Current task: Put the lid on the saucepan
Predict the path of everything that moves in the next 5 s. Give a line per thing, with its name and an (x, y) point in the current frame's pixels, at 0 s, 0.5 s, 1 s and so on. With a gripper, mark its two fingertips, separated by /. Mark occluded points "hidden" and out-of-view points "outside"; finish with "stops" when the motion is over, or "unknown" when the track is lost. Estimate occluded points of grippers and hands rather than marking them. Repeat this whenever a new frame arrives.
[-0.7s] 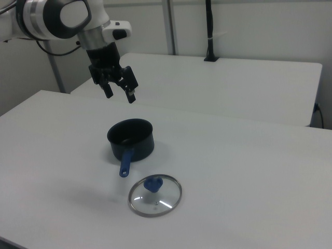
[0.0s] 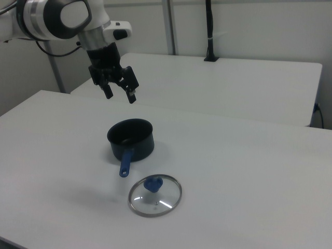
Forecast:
glass lid with blue knob: (155, 195) (155, 195) (155, 195) (155, 195) (154, 194) (148, 174) (140, 147) (133, 120) (131, 123) (129, 127) (127, 129)
gripper: (133, 102)/(112, 98) (167, 134)/(144, 129) (167, 186)/(150, 174) (164, 191)/(146, 180) (161, 190)/(149, 182) (178, 183)/(165, 175) (189, 150)/(177, 143) (137, 117)/(130, 110) (126, 125)/(121, 118) (129, 126)/(124, 119) (131, 126)/(125, 116)

